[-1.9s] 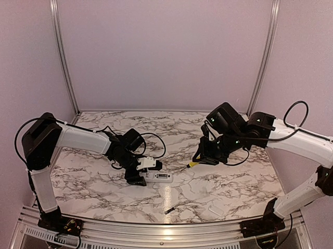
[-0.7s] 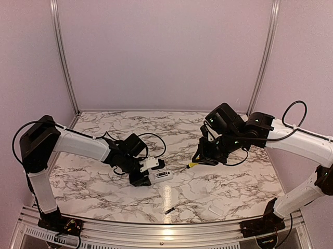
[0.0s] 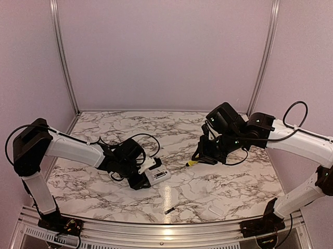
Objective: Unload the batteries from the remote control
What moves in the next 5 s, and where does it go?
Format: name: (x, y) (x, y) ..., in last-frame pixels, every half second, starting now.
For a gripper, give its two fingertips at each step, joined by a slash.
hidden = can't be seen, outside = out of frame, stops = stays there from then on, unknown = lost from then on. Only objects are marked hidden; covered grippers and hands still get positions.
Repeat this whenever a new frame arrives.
white remote control: (156, 177) (155, 175) (158, 174) (166, 168) (171, 164) (173, 163) (174, 163) (174, 163) (176, 164) stops
yellow-handled screwdriver: (190, 163) (190, 161) (183, 157) (183, 156) (187, 156) (190, 155) (190, 154) (191, 155) (193, 157) stops
small black battery: (159, 174) (159, 170) (161, 169) (170, 162) (175, 158) (178, 157) (179, 156) (179, 157) (180, 158) (181, 158) (180, 161)
robot's left gripper: (146, 178)/(150, 186) (145, 177)/(151, 183) (147, 177)/(154, 182) (158, 168)/(165, 174) (162, 167)/(170, 173) (164, 167)/(171, 174) (166, 166)/(174, 172) stops
robot's right gripper: (193, 158)/(196, 160) (192, 156)/(195, 157) (185, 153)/(188, 154) (185, 151)/(187, 153) (190, 150)/(193, 152) (194, 151)/(197, 153) (194, 149)/(197, 151) (194, 150)/(197, 152) (197, 152)/(199, 155) (198, 154)/(200, 156) (195, 154)/(197, 157)

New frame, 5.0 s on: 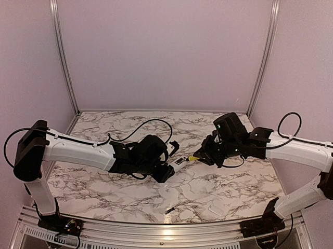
white remote control: (175, 167) (176, 169) (177, 173) (178, 177) (179, 180) (179, 181) (179, 181) (179, 182) (176, 176) (165, 159) (154, 152)
yellow-handled screwdriver: (191, 159) (192, 161) (192, 166) (192, 169) (192, 172) (193, 172) (193, 171) (192, 169) (195, 164) (204, 150) (209, 144)
small black battery: (180, 161) (180, 163) (181, 167) (182, 172) (182, 174) (182, 175) (183, 174) (181, 172) hidden (170, 158) (170, 158)
robot's left gripper: (166, 167)/(174, 174) (166, 168)/(174, 175) (167, 172)/(174, 178) (167, 177)/(175, 183) (167, 178)/(174, 185) (168, 180)/(175, 186) (168, 180)/(175, 186) (168, 182)/(175, 188) (168, 181)/(175, 187) (162, 161)/(170, 167) (139, 144)/(148, 147)
robot's right gripper: (195, 154)/(197, 157) (196, 157)/(198, 159) (196, 162)/(198, 164) (195, 166)/(198, 169) (195, 167)/(197, 170) (196, 169)/(198, 171) (196, 167)/(198, 169) (194, 164)/(197, 166) (196, 159)/(199, 161) (209, 142)/(211, 144) (213, 138)/(215, 141)

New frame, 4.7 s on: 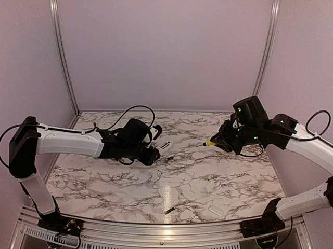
white remote control: (160, 151) (148, 153) (137, 154) stops
yellow-handled screwdriver: (209, 144) (210, 144) (210, 144) (210, 146) (210, 146) (206, 143) (192, 140) (171, 143) (161, 145) (159, 145) (158, 145)
robot's left gripper: (151, 151)/(159, 156) (135, 144)/(144, 147) (130, 156)/(139, 157) (130, 159)/(139, 159) (123, 158)/(142, 159) (113, 137)/(134, 141) (121, 130)/(136, 143) (141, 141)/(150, 158) (158, 143)/(162, 153) (160, 145)/(162, 149) (159, 145)/(161, 149)
robot's right gripper: (212, 139)/(214, 142) (213, 138)/(216, 141) (214, 140)/(216, 142) (214, 141)/(216, 143) (214, 141)/(216, 144) (212, 141)/(214, 143) (196, 133)/(199, 135) (174, 139)/(177, 140) (161, 141)/(163, 143) (159, 143)/(162, 144) (157, 141)/(162, 144)

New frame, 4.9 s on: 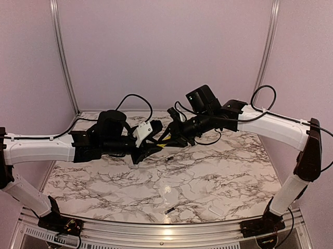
yellow-handled screwdriver: (159, 145) (146, 143) (133, 140) (118, 143) (109, 158) (110, 163) (111, 166) (113, 168) stops
robot's left gripper: (160, 145)/(161, 149) (153, 147)/(155, 151) (136, 142)/(139, 145) (114, 141)/(117, 142) (107, 157)/(110, 157) (108, 166)/(111, 166) (103, 166)/(116, 166) (98, 149)/(117, 149) (84, 118)/(105, 118) (65, 104)/(87, 103) (48, 98)/(70, 96)
robot's right gripper: (158, 142)/(162, 144) (152, 136)/(167, 145) (165, 122)/(182, 133) (181, 128)/(199, 139) (186, 129)/(204, 140) (188, 130)/(206, 142) (189, 129)/(206, 142) (190, 127)/(208, 139) (199, 108)/(218, 118) (220, 88)/(239, 98) (241, 84)/(258, 96)

